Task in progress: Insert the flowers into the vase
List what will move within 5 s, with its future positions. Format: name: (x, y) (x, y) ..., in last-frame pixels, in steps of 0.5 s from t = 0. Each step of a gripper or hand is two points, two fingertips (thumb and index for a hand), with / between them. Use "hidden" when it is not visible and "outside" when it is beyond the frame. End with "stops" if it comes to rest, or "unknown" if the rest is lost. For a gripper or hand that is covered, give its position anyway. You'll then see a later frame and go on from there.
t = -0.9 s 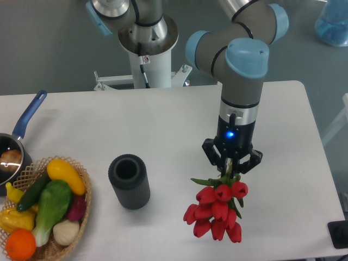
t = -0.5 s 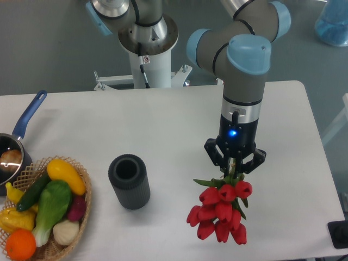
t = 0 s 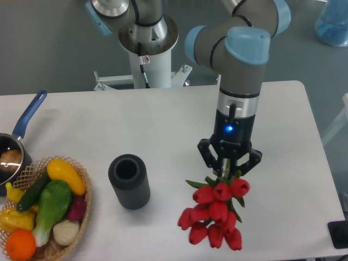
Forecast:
red tulip bouquet: (216, 210) (154, 209) (111, 195) (90, 175) (78, 165) (74, 160) (77, 153) (83, 149) (86, 150) (92, 158) (98, 159)
gripper: (233, 185)/(222, 183) (178, 198)/(167, 192) (143, 191)/(132, 184) (120, 178)/(111, 170) (109, 171)/(100, 162) (100, 168)/(92, 159) (101, 164)/(93, 155) (107, 162)/(99, 153) (107, 163)/(99, 154) (111, 170)/(103, 161) (116, 171)/(108, 162)

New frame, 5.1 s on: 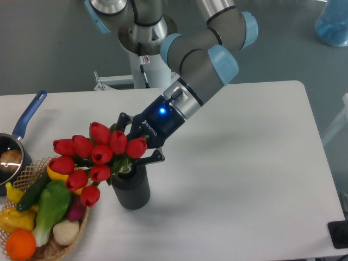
red tulip bouquet: (99, 159) (105, 153) (106, 154) (107, 155) (110, 158) (113, 159) (117, 161) (113, 168) (109, 172) stops
dark grey ribbed vase: (129, 182) (129, 182) (129, 182) (129, 182) (129, 182) (129, 182) (130, 182) (130, 187) (127, 191) stops
human hand: outside outside outside outside outside outside (127, 254)/(151, 244) (120, 220)/(157, 197) (114, 211)/(148, 192) (114, 255)/(133, 247) outside
gripper: (116, 170)/(109, 162) (120, 166)/(113, 158) (119, 167)/(113, 159) (120, 169)/(114, 160) (122, 171)/(116, 162) (126, 172)/(119, 163) (128, 173)/(121, 162) (137, 177)/(120, 155) (145, 178)/(124, 151) (170, 172)/(144, 148) (222, 143)/(191, 130)

